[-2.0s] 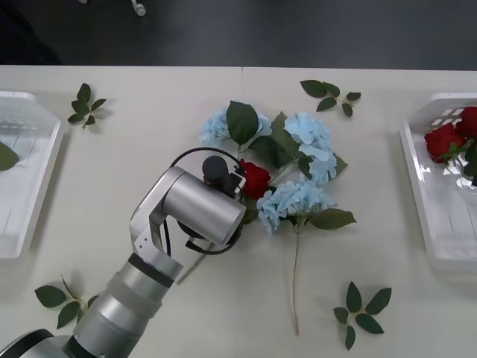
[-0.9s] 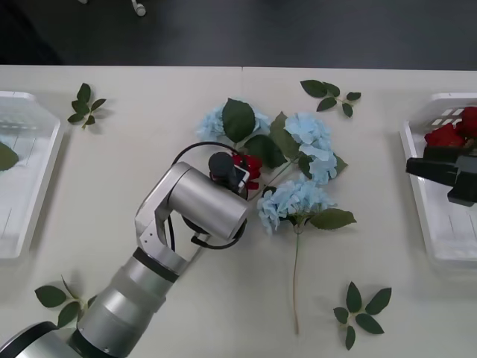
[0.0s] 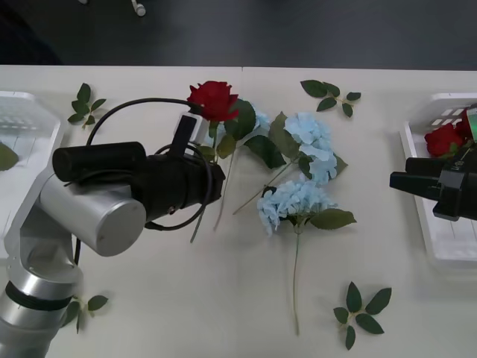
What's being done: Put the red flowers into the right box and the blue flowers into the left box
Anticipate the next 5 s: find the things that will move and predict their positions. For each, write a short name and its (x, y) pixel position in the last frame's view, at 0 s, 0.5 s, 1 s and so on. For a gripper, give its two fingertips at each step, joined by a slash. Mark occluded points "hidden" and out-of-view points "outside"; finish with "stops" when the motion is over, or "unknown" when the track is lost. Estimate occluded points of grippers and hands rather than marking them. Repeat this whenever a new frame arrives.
red rose: (211, 143) (190, 95) (195, 98) (187, 100) (179, 103) (177, 103) (177, 103) (177, 103) (177, 103) (170, 107) (202, 97)
robot's left gripper: (217, 169)/(216, 169) (205, 135)/(204, 135) (212, 151)/(212, 151) (198, 160)/(198, 159) (201, 162)/(201, 161) (201, 162)/(201, 161) (201, 162)/(201, 161) (201, 162)/(201, 161) (201, 162)/(201, 161) (201, 162)/(201, 161) (205, 175)/(197, 148)
robot's right gripper: (393, 176)/(406, 165) (382, 180)/(394, 166) (317, 220)/(329, 205) (271, 211)/(284, 195) (228, 197)/(243, 183) (192, 195)/(208, 180) (185, 202)/(201, 186) (175, 192)/(192, 177) (176, 186)/(193, 166) (180, 182)/(181, 181) (177, 179)/(178, 178)

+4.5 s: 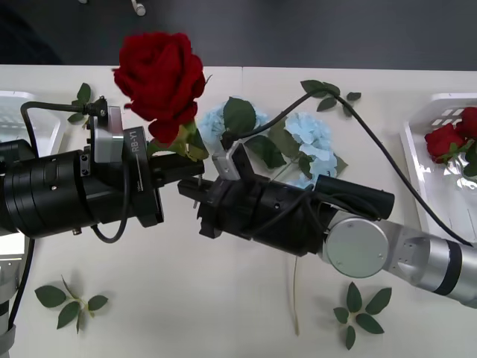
red rose: (170, 107) (202, 97) (235, 86) hidden hidden hidden hidden hidden hidden hidden hidden
robot's left gripper: (201, 162)/(201, 161) (205, 175)/(197, 148) (209, 193)/(194, 134) (211, 191)/(195, 132) (232, 166)/(204, 117) (234, 146)/(199, 122) (238, 165)/(197, 150) (242, 172)/(202, 161) (235, 176)/(197, 167) (251, 177)/(215, 169) (252, 177)/(216, 169)
robot's right gripper: (180, 182)/(181, 181) (177, 179)/(178, 178) (190, 178)/(190, 177) (284, 129)/(285, 128) (413, 113)/(413, 112) outside outside outside outside outside (417, 170)/(441, 170)

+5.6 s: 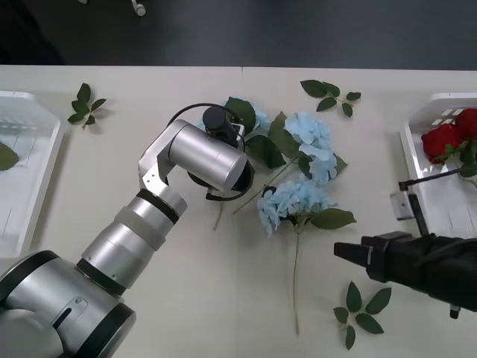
blue hydrangea: (237, 146) (241, 147) (236, 122) (155, 96) (60, 99) (7, 135) (0, 152) stops
robot's left gripper: (249, 180)/(220, 174) (234, 177)/(234, 177) (229, 155)/(229, 155) (178, 130)/(178, 130) (87, 141)/(86, 141) outside outside outside outside (17, 117)/outside (55, 91)/(36, 122)
robot's right gripper: (335, 248)/(359, 242) (309, 263)/(334, 257) (316, 280)/(342, 272) (310, 285)/(339, 274) (294, 291)/(326, 278) (282, 284)/(316, 273) (282, 273)/(319, 273) (273, 254)/(309, 257) (271, 264)/(307, 264) (283, 264)/(315, 264) (299, 262)/(299, 262)

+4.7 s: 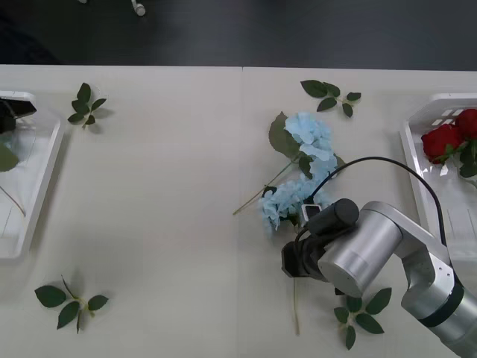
blue hydrangea: (300, 231) (303, 231) (354, 195) (397, 162) (372, 115) (310, 85) (224, 79) (158, 76) (152, 78) (152, 78) (153, 72)
robot's left gripper: (28, 108)/outside (65, 91)/(45, 113) (101, 117)/(83, 112) (105, 146)/(97, 118) (126, 165)/(124, 125) (166, 182)/(162, 143) (193, 194)/(189, 155) (211, 188)/(205, 153) (216, 174)/(216, 172) stops
robot's right gripper: (288, 263)/(308, 263) (300, 261)/(300, 261) (349, 235)/(350, 235) (395, 208)/(396, 208) (382, 162)/(382, 162) (293, 140)/(293, 139) (228, 132)/(228, 132) (169, 130)/(169, 130) (167, 125)/(167, 125) (166, 125)/(167, 125) (158, 133)/(174, 117)

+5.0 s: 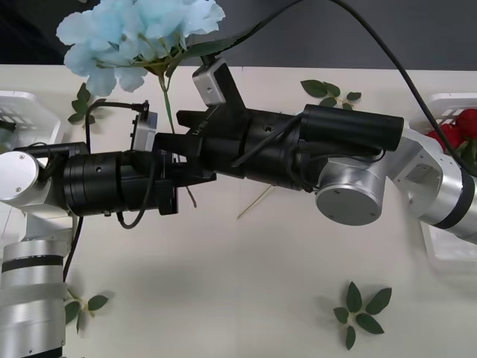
blue hydrangea: (153, 72) (137, 66) (70, 65) (13, 100) (0, 149) hidden hidden (0, 134) stops
robot's left gripper: (215, 171)/(215, 170) (207, 161)/(207, 161) (161, 160)/(161, 160) (85, 156)/(85, 156) outside outside outside outside outside outside (20, 181)/(9, 157)
robot's right gripper: (157, 134)/(175, 116) (151, 141)/(182, 110) (167, 142)/(197, 110) (279, 148)/(305, 130) (335, 175)/(360, 173) (307, 180)/(338, 193) (284, 167)/(315, 187) (276, 165)/(305, 186) (269, 170)/(297, 190) (269, 173)/(297, 194) (280, 179)/(293, 188)

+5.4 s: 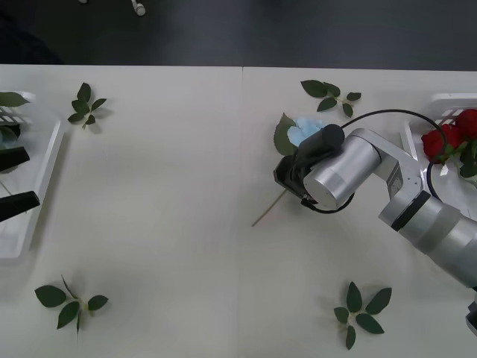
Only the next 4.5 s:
robot's left gripper: (35, 195)/(27, 156) (51, 195)/(45, 155) (62, 194)/(57, 153) (62, 194)/(57, 153) (62, 201)/(54, 155) (63, 197)/(55, 150) (49, 198)/(43, 149) stops
robot's right gripper: (289, 183)/(289, 183) (299, 168)/(299, 168) (321, 145)/(327, 149) (281, 182)/(314, 201) (269, 192)/(300, 212) (275, 187)/(305, 208) (266, 194)/(295, 217) (261, 188)/(290, 210) (270, 179)/(298, 201) (272, 176)/(298, 197)

